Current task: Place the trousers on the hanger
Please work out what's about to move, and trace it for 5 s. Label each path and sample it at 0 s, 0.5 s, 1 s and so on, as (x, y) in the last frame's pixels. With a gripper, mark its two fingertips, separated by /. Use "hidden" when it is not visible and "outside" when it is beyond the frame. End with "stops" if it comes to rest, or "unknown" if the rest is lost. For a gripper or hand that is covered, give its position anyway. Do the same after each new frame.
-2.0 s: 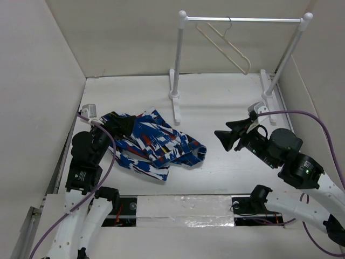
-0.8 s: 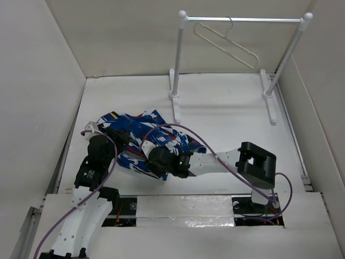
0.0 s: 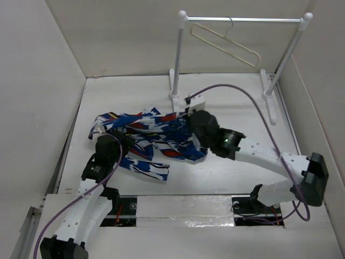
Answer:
blue patterned trousers: (153, 138) (172, 135) (185, 138) (186, 140) (185, 140) (181, 136) (182, 134) (191, 134) (192, 132) stops
robot's left gripper: (124, 149)/(133, 140) (126, 147)/(136, 138) (125, 142)/(137, 131) (124, 141)/(134, 129) (124, 115)/(126, 113) (92, 78)/(94, 77) (128, 89)/(143, 84) (132, 145)/(146, 140) (112, 154)/(120, 143) (114, 165)/(121, 152) (116, 151)/(117, 150)
robot's right gripper: (187, 115)/(187, 115) (217, 106)/(217, 106) (244, 110)/(244, 110) (240, 112)/(240, 112) (230, 119)/(230, 119) (253, 119)/(253, 119) (252, 114)/(252, 114) (259, 106)/(259, 106) (258, 103)/(258, 103) stops

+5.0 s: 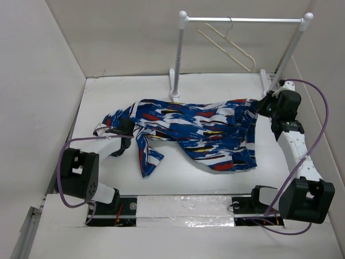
blue patterned trousers: (191, 131) (192, 129) (191, 126) (193, 127) (193, 128) (193, 128) (191, 128) (182, 131) (179, 132) stops
robot's left gripper: (116, 151)/(117, 150) (114, 140)/(116, 138) (75, 99)/(76, 97) (93, 97)/(97, 93) (128, 124)/(140, 116) (145, 165)/(160, 158) (142, 127)/(144, 126) (96, 128)/(98, 127) (78, 129)/(80, 128) (75, 132)/(77, 131) (74, 135)/(76, 134)
robot's right gripper: (256, 103)/(256, 103) (257, 101)/(257, 101) (267, 103)/(267, 103) (271, 97)/(271, 97) (253, 93)/(255, 93) (203, 125)/(205, 124) (215, 135)/(220, 135) (224, 130)/(237, 131) (242, 130)/(254, 135) (251, 140)/(261, 149) (254, 148)/(259, 154)

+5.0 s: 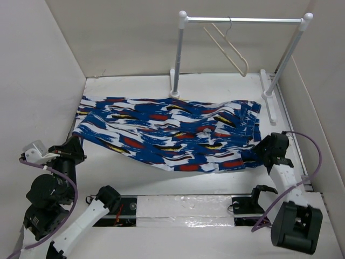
blue patterned trousers: (177, 133) (179, 133) (180, 134) (180, 134) (179, 133) (178, 132) (181, 136) (181, 131) (187, 128) (188, 122) (186, 120)
robot's left gripper: (74, 135)/(76, 134) (74, 138)/(76, 137) (82, 137)/(84, 137) (81, 137)/(83, 137) (78, 137)/(80, 137) (70, 136)/(72, 135) (91, 128)/(92, 126) (79, 128)/(81, 127) (83, 107)/(84, 106) (93, 89)/(97, 87) (77, 105)/(89, 98)
robot's right gripper: (254, 148)/(259, 154) (259, 142)/(259, 142) (260, 146)/(268, 156) (255, 158)/(257, 162) (261, 157)/(261, 157) (283, 134)/(283, 134) (281, 133)/(281, 133) (274, 125)/(274, 125) (268, 119)/(268, 119) (262, 109)/(262, 109) (249, 99)/(259, 105)

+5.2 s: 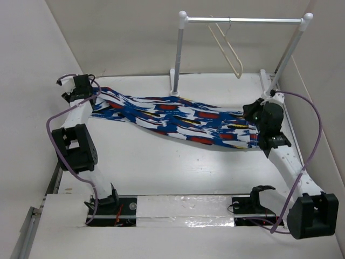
blue patterned trousers: (185, 119) (184, 119) (184, 119) (184, 119) (183, 119) (184, 119) (186, 120) (186, 121) (185, 126) (178, 138) (177, 138)
robot's left gripper: (76, 107)/(81, 102) (86, 119)/(93, 112) (88, 113)/(94, 108) (90, 108)/(91, 106) (81, 96)/(82, 94) (73, 113)/(85, 102) (87, 122)/(98, 110) (94, 116)/(100, 109) (92, 126)/(94, 124) (80, 135)/(88, 124) (151, 122)/(153, 121)
robot's right gripper: (243, 105)/(243, 105) (211, 127)/(211, 127) (198, 138)/(198, 138) (193, 143)/(193, 143) (204, 133)/(206, 133) (223, 132)/(233, 133) (243, 137)/(255, 146) (253, 136)/(259, 146) (262, 136)/(262, 137) (264, 140)/(272, 153) (267, 145)/(269, 150)

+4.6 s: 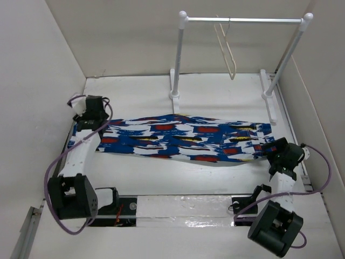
blue patterned trousers: (177, 138) (177, 138) (162, 138) (159, 137) (172, 137) (179, 144) (164, 144) (147, 145) stops
robot's left gripper: (90, 125)/(98, 117) (160, 133)/(161, 132) (162, 150)/(163, 150) (164, 148)/(165, 148) (186, 161)/(187, 161) (188, 149)/(194, 148) (110, 118)/(117, 112) (98, 132)/(107, 122) (146, 141)/(157, 137) (146, 153)/(156, 149) (167, 158)/(177, 157)
robot's right gripper: (265, 143)/(272, 158) (269, 145)/(269, 145) (210, 137)/(210, 137) (209, 103)/(209, 103) (231, 100)/(231, 100) (203, 99)/(203, 99) (137, 96)/(137, 96) (135, 148)/(141, 144) (183, 157)/(190, 156) (195, 162)/(201, 162) (191, 129)/(191, 129)

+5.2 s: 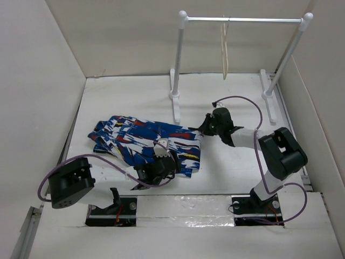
blue patterned trousers: (147, 146) (154, 145) (159, 146) stops
cream clothes hanger: (225, 47) (225, 47) (225, 47) (225, 47) (224, 47) (223, 46) (229, 45) (234, 61) (226, 120) (222, 123) (218, 125)
robot's left gripper: (170, 162)/(180, 162) (185, 161)/(195, 160) (186, 153)/(197, 152) (174, 136)/(176, 136) (171, 139)/(176, 140) (171, 137)/(177, 137) (170, 136)/(178, 137) (168, 135)/(178, 136) (194, 122)/(205, 123) (217, 129)/(229, 129) (223, 133)/(231, 133)
robot's right gripper: (198, 129)/(198, 129) (198, 122)/(198, 122) (206, 143)/(206, 143) (215, 112)/(215, 112) (221, 62)/(234, 62) (222, 66)/(223, 66) (231, 65)/(231, 65) (236, 82)/(236, 82) (230, 136)/(230, 136) (226, 141)/(226, 141) (223, 143)/(223, 143)

